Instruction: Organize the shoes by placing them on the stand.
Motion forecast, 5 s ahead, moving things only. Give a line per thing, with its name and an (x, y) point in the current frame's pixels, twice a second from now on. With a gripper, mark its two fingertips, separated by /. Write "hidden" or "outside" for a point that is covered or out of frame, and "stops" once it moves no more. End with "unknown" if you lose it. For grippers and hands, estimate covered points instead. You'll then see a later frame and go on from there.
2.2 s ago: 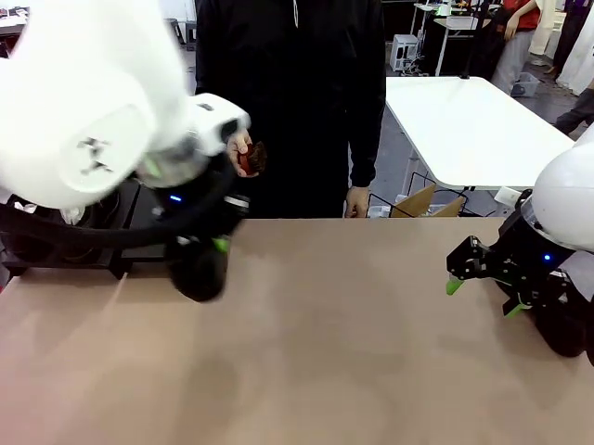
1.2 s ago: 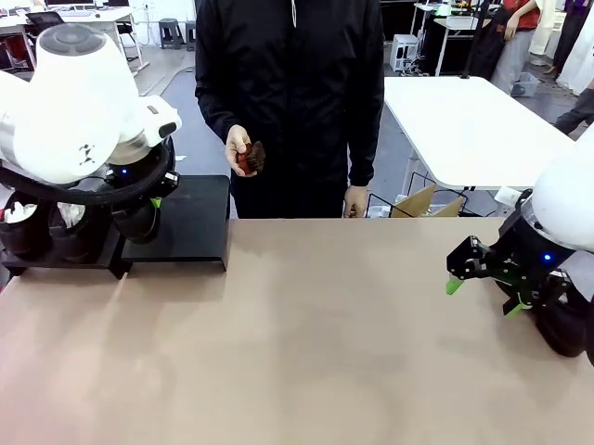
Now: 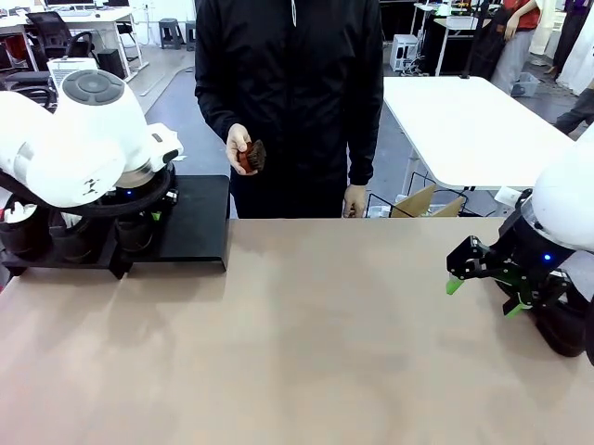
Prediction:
robot's left gripper: (155, 217)/(150, 216) (169, 211)/(142, 208) (181, 192)/(136, 191) (180, 198)/(135, 197) (265, 226)/(214, 224) (276, 280)/(219, 286) (279, 275)/(222, 281) stops
robot's right gripper: (503, 313)/(451, 290) (503, 313)/(451, 290) (503, 313)/(451, 290) (503, 313)/(451, 290) (503, 313)/(450, 290) (512, 323)/(457, 305) (579, 283)/(521, 283) (585, 275)/(529, 277) (545, 281)/(495, 286) (567, 280)/(515, 281) (569, 303)/(519, 304)

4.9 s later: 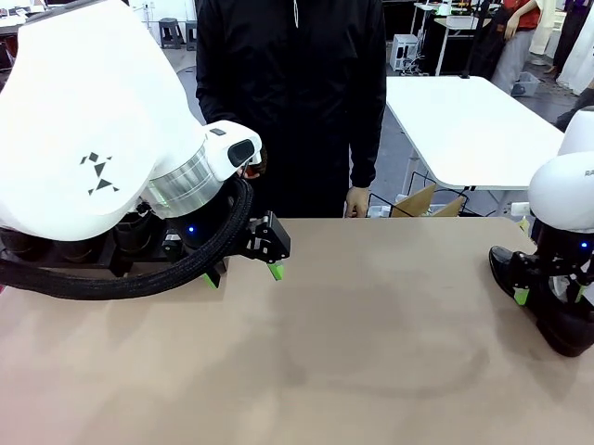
black leather shoe: (545, 300) (545, 300) (545, 300) (540, 293) (492, 271) (403, 304) (355, 339) (345, 350) stops
robot's left gripper: (278, 275)/(221, 281) (278, 275)/(221, 281) (278, 275)/(221, 281) (278, 275)/(221, 281) (252, 271)/(193, 281) (149, 271)/(74, 287) (134, 275)/(57, 294) stops
robot's right gripper: (572, 300)/(520, 301) (557, 306)/(521, 307) (544, 310)/(532, 310) (539, 303)/(537, 303) (477, 275)/(474, 275) (388, 307)/(385, 306) (333, 352)/(331, 351) (335, 350)/(312, 348) (361, 329)/(312, 322) (361, 334)/(309, 327) (360, 333)/(308, 326)

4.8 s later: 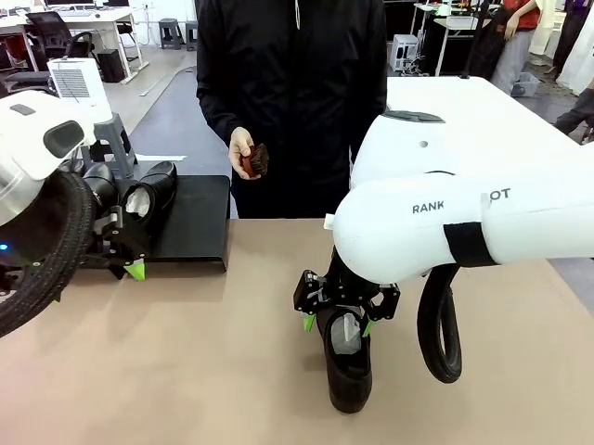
black leather shoe: (345, 350) (345, 350) (345, 350) (345, 350) (345, 350) (345, 350) (345, 350) (347, 350) (325, 329) (269, 276) (213, 223)
robot's left gripper: (137, 274)/(61, 292) (150, 280)/(74, 295) (305, 344)/(230, 354) (336, 361)/(275, 357) (347, 356)/(292, 344) (347, 346)/(294, 342) (344, 358)/(300, 355) (336, 358)/(318, 357) (335, 362)/(332, 362) (325, 314)/(322, 314) (188, 216)/(185, 216)
robot's right gripper: (361, 333)/(308, 326) (382, 314)/(330, 310) (512, 275)/(456, 261) (485, 273)/(430, 263) stops

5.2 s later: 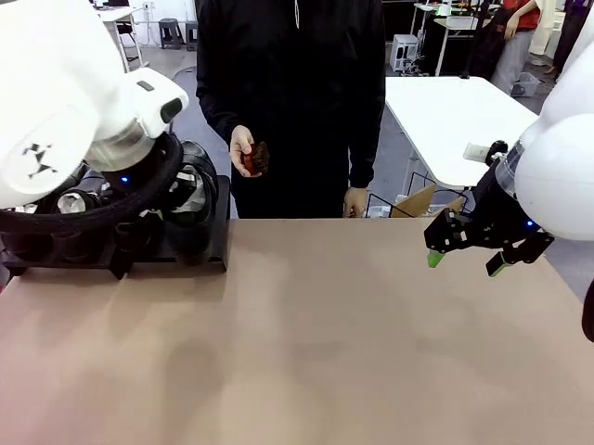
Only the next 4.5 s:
robot's left gripper: (174, 216)/(171, 216) (185, 221)/(182, 221) (167, 219)/(165, 219) (177, 205)/(176, 205) (181, 212)/(180, 212) (187, 210)/(178, 210) (192, 189)/(161, 189) (195, 189)/(162, 193) stops

